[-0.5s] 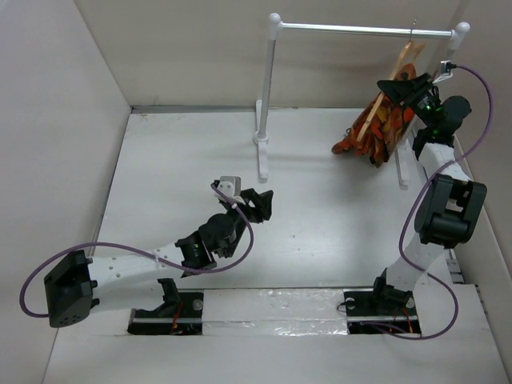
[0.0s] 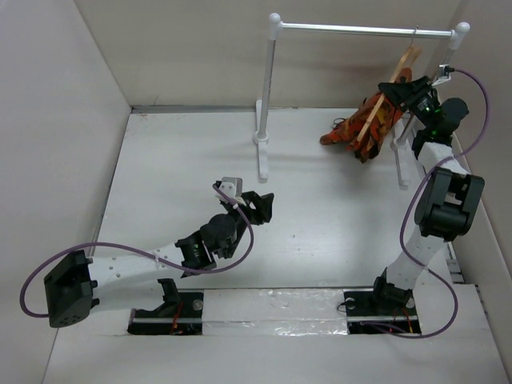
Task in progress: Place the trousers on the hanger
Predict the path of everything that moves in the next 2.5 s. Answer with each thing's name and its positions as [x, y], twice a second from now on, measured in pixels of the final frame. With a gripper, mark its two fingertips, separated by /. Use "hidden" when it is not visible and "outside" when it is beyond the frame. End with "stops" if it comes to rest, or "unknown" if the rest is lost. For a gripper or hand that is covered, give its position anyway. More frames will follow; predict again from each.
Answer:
robot's left gripper: [255, 191]/[272, 193] [255, 191]/[272, 194] [248, 189]/[266, 190] [233, 184]/[253, 184] [224, 194]/[243, 192] [228, 194]/[247, 193]
robot's right gripper: [381, 83]/[381, 84] [386, 83]/[387, 86] [394, 88]/[400, 90] [384, 118]/[401, 111] [347, 175]/[366, 167] [347, 186]/[368, 176]

